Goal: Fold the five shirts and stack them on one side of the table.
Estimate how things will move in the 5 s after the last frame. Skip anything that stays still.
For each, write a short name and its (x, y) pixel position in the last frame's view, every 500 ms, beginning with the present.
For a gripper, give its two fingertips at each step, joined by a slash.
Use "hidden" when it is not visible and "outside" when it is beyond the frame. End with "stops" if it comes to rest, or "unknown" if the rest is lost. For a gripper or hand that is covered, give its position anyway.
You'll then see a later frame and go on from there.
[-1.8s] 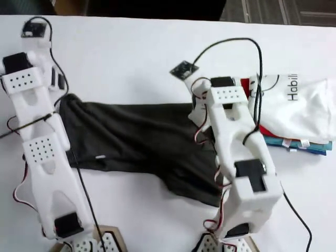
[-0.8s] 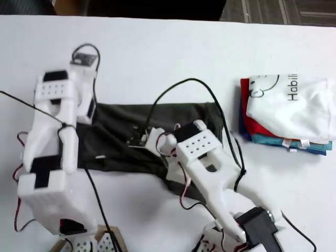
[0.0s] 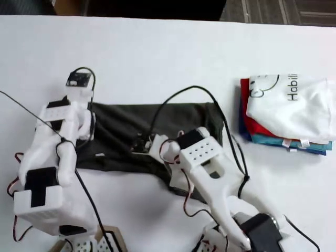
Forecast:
right gripper: (172, 177)/(176, 168) (163, 182)/(167, 173) (166, 175)/(170, 168) (168, 174)/(171, 168) (168, 174)/(171, 168) (168, 173)/(171, 168) (164, 168)/(167, 163) (162, 168)/(166, 160) (162, 168)/(166, 161) (163, 168)/(166, 162) (159, 179)/(163, 171)

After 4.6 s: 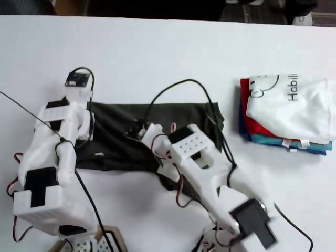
dark olive shirt: (147, 143) (147, 143) (147, 143) (147, 142) (142, 135) (136, 129) stops
right gripper: (163, 167)/(166, 163) (158, 182)/(162, 173) (159, 187)/(162, 180) (164, 179)/(166, 175) (165, 142)/(167, 138) (166, 103)/(168, 99) (171, 104)/(175, 100) (178, 124)/(181, 119) (186, 125)/(190, 120) (193, 116)/(198, 113) (191, 128)/(195, 124)

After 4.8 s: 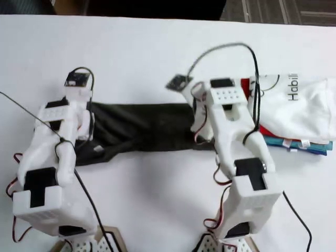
dark olive shirt: (137, 129) (137, 130) (138, 131) (138, 133) (139, 133) (139, 133) (139, 133) (139, 133) (137, 133) (99, 143) (108, 142)
left gripper: (80, 130)/(89, 131) (80, 130)/(89, 131) (80, 130)/(89, 131) (80, 130)/(89, 131) (79, 128)/(88, 130) (60, 111)/(70, 112) (47, 123)/(64, 121) (57, 129)/(72, 126) (66, 125)/(71, 125) (15, 134)/(19, 132) (63, 120)/(67, 120)
right gripper: (195, 129)/(200, 125) (185, 127)/(189, 123) (164, 136)/(168, 132) (160, 143)/(164, 139) (159, 134)/(163, 130) (191, 132)/(196, 127) (205, 150)/(210, 144) (209, 157)/(215, 152) (223, 159)/(228, 155) (222, 173)/(228, 169) (224, 174)/(229, 171)

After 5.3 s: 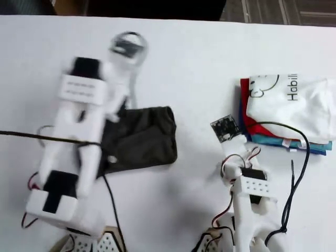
dark olive shirt: (122, 140) (136, 138) (138, 137) (141, 135) stops
left gripper: (112, 108)/(116, 109) (155, 116)/(159, 118) (163, 110)/(170, 114) (136, 82)/(147, 86) (68, 82)/(81, 83) (24, 116)/(35, 113) (17, 139)/(27, 135) stops
right gripper: (225, 173)/(231, 170) (225, 173)/(231, 170) (225, 173)/(231, 170) (225, 173)/(231, 170) (194, 149)/(200, 145) (146, 125)/(151, 120) (134, 119)/(140, 114) (159, 132)/(165, 127) (163, 126)/(170, 120) (155, 102)/(164, 96) (155, 103)/(160, 99)

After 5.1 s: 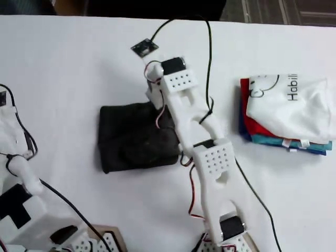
dark olive shirt: (143, 135) (146, 133) (147, 133) (147, 133) (148, 133) (149, 135) (150, 136) stops
left gripper: (17, 139)/(27, 135) (17, 139)/(27, 135) (18, 137)/(28, 134) (55, 117)/(66, 117) (81, 104)/(91, 106) (84, 102)/(94, 104) (87, 101)/(97, 103) (95, 110)/(104, 113) (109, 141)/(117, 145) (97, 145)/(104, 148) (110, 149)/(117, 153)
right gripper: (156, 103)/(160, 100) (170, 94)/(174, 92) (175, 91)/(182, 88) (179, 117)/(187, 112) (182, 131)/(190, 126) (184, 127)/(192, 122) (186, 123)/(194, 119) (182, 110)/(189, 106) stops

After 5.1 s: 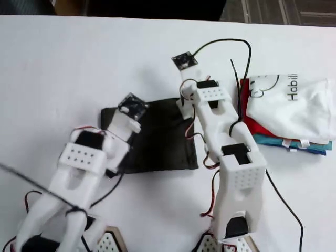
left gripper: (114, 151)/(121, 155) (111, 157)/(118, 161) (108, 153)/(115, 156) (107, 132)/(115, 135) (106, 113)/(114, 116) (105, 105)/(112, 107) (104, 96)/(111, 99) (90, 89)/(98, 91) (83, 87)/(91, 89) (81, 89)/(89, 92) (79, 92)/(87, 94)
right gripper: (183, 111)/(189, 108) (183, 111)/(189, 108) (183, 114)/(189, 111) (183, 123)/(189, 120) (182, 131)/(188, 128) (181, 135)/(187, 132) (179, 138)/(186, 135) (175, 135)/(181, 132) (169, 132)/(174, 129) (162, 130)/(168, 127) (155, 128)/(161, 125)

